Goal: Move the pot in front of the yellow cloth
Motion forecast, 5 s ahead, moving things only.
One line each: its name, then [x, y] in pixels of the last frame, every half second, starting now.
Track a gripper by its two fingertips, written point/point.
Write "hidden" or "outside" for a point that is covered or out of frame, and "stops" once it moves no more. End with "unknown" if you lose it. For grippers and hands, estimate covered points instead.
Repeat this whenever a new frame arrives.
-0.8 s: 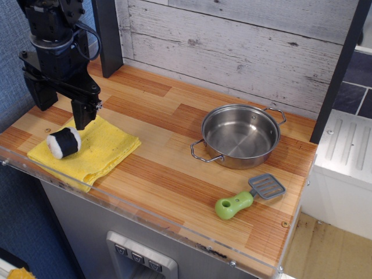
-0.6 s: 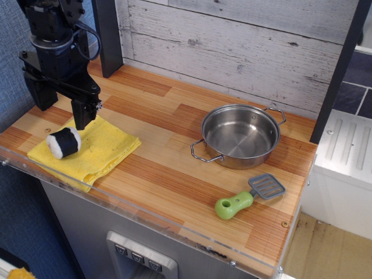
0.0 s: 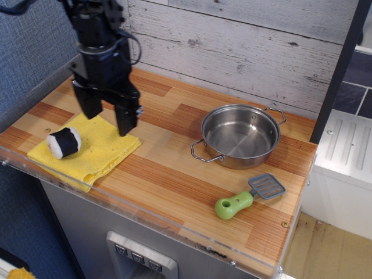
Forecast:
silver metal pot: [240, 136] [240, 136] [240, 136] [240, 136] [238, 140] [225, 134] [207, 118] [175, 97] [144, 86] [129, 86] [124, 93]
black robot gripper: [93, 116]/[126, 134] [148, 112]/[178, 126] [175, 119]/[204, 129] [191, 128]/[218, 137] [197, 137]/[213, 144] [187, 131]/[193, 135] [168, 115]/[174, 118] [135, 96]/[142, 99] [107, 87]/[114, 89] [93, 88]/[103, 90] [87, 94]/[101, 96]

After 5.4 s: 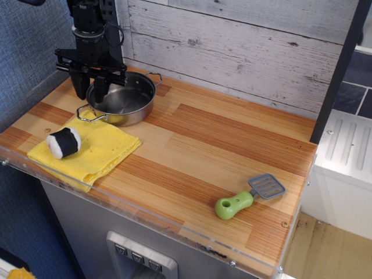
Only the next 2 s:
black robot gripper: [83, 98]/[99, 102] [76, 96]/[107, 105] [69, 73]/[104, 84] [65, 59]/[101, 71] [64, 56]/[101, 69]

